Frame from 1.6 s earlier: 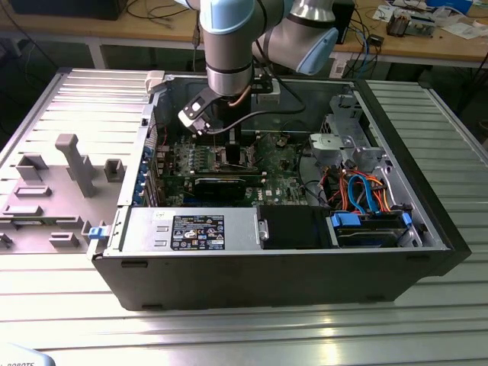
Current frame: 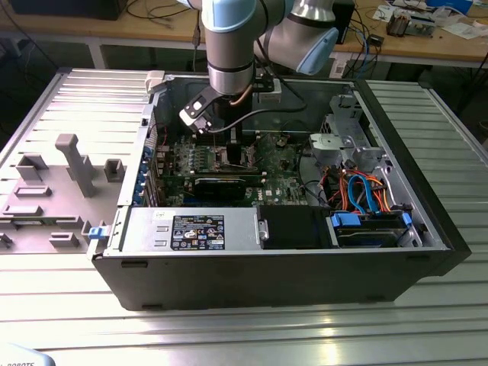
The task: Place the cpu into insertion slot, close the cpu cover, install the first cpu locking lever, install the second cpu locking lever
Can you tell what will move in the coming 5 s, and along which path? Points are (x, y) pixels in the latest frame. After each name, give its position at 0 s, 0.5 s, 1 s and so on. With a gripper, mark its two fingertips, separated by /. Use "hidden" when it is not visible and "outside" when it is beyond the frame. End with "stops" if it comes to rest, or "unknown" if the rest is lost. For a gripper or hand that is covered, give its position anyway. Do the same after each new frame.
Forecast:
gripper: (235, 165)/(234, 148) (233, 162)/(233, 146) (232, 155)/(232, 149) (234, 152)/(234, 152) stops

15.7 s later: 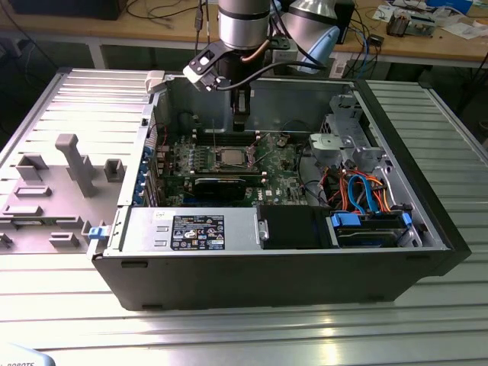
gripper: (238, 130)/(238, 130) (239, 130)/(239, 130) (244, 130)/(244, 130) (245, 130)/(245, 130) (245, 130)/(245, 130) (247, 130)/(247, 130) (248, 130)/(248, 130) (251, 130)/(251, 130) (255, 130)/(255, 130) (259, 130)/(259, 130) (262, 130)/(262, 130)

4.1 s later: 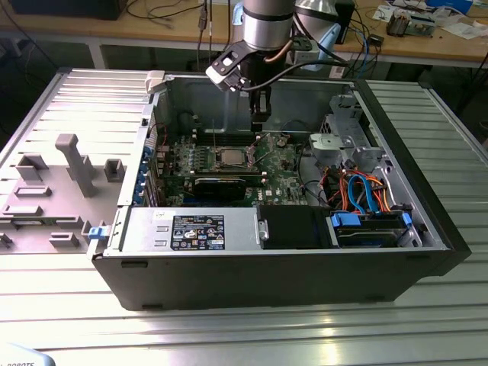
gripper: (256, 130)/(256, 130) (260, 130)/(260, 130) (263, 131)/(263, 130) (265, 131)/(265, 130) (272, 132)/(272, 132) (276, 135)/(276, 135) (282, 138)/(282, 137) (282, 141)/(282, 141) (280, 142)/(280, 142) (274, 142)/(274, 142) (273, 142)/(273, 142)

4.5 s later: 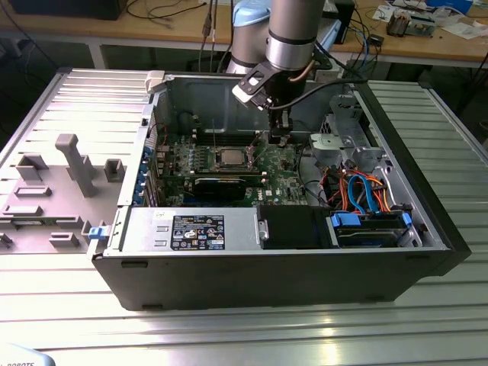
gripper: (274, 142)/(274, 142) (273, 142)/(273, 142) (271, 142)/(271, 142) (268, 142)/(268, 142) (267, 142)/(267, 142) (266, 142)/(266, 142) (266, 142)/(266, 142) (265, 142)/(265, 142) (264, 142)/(264, 142) stops

